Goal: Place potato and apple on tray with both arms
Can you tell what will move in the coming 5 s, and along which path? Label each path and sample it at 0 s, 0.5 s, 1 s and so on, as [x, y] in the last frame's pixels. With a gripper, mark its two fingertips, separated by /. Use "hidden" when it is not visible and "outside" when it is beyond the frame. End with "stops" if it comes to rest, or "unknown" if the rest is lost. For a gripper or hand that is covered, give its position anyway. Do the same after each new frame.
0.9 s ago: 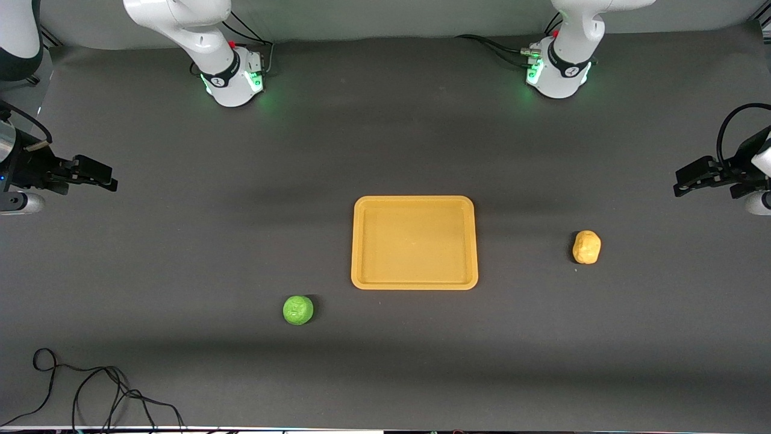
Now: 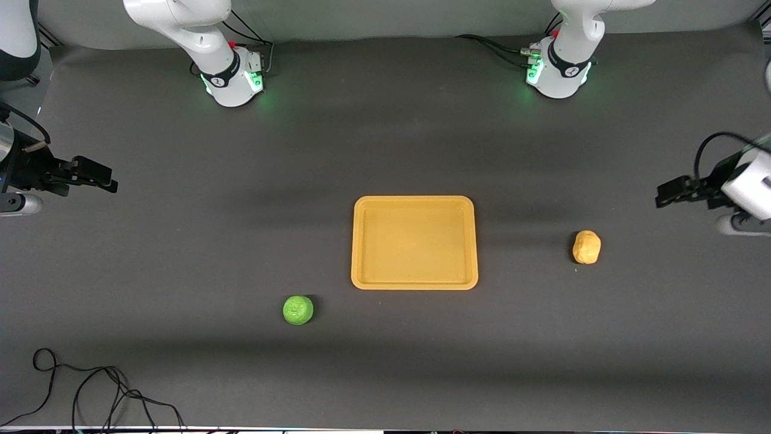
yellow potato: [587, 247] [587, 247] [587, 247] [585, 248] [586, 250] [590, 246] hidden hidden hidden [457, 240] [457, 240]
green apple: [298, 310] [298, 310] [298, 310] [298, 310] [298, 310] [298, 310] [298, 310] [298, 311] [294, 314] [270, 300] [275, 259]
robot's left gripper: [659, 204]/[706, 205] [605, 226]/[642, 228] [583, 239]/[616, 244] [575, 238]/[603, 243] [580, 243]/[598, 246] [570, 240]/[590, 240] [459, 247]/[479, 246] [442, 239]/[460, 238] [444, 236]/[469, 235] [456, 245]/[490, 242] [572, 224]/[619, 221]
robot's right gripper: [70, 191]/[114, 188] [70, 195]/[115, 192] [82, 200]/[126, 196] [170, 229]/[215, 225] [205, 263]/[249, 260] [249, 297]/[289, 293] [270, 313]/[305, 310] [278, 315]/[311, 312] [283, 316]/[306, 314] [256, 307]/[284, 305] [253, 264]/[283, 262]

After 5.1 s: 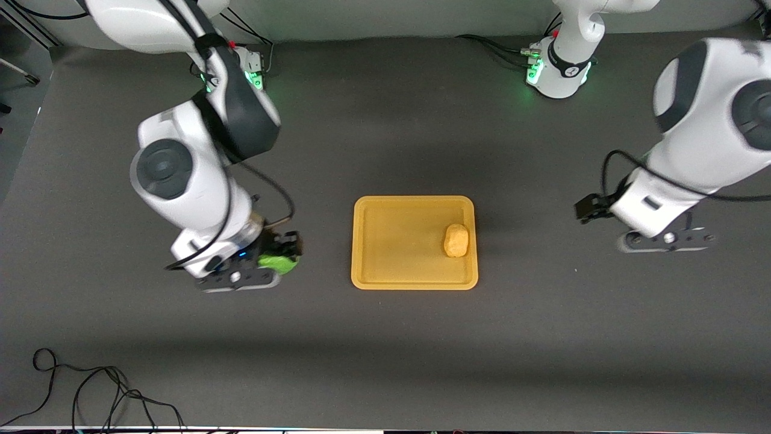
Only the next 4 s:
green apple: [277, 253] [380, 209] [412, 233] hidden hidden [411, 247] stops
robot's left gripper: [587, 218]/[635, 216] [643, 191]/[694, 191] [649, 191]/[701, 195] [652, 198]/[702, 203] [655, 202]/[705, 207] [659, 204]/[709, 208] [658, 193]/[708, 198] [659, 184]/[711, 189] [662, 178]/[714, 183]
robot's right gripper: [265, 259]/[295, 256] [362, 215]/[390, 217] [400, 233]/[424, 235] [398, 245]/[422, 248] [394, 243]/[428, 247] [359, 205]/[401, 212] [231, 196]/[278, 198] [97, 198]/[144, 196] [58, 195]/[105, 195]

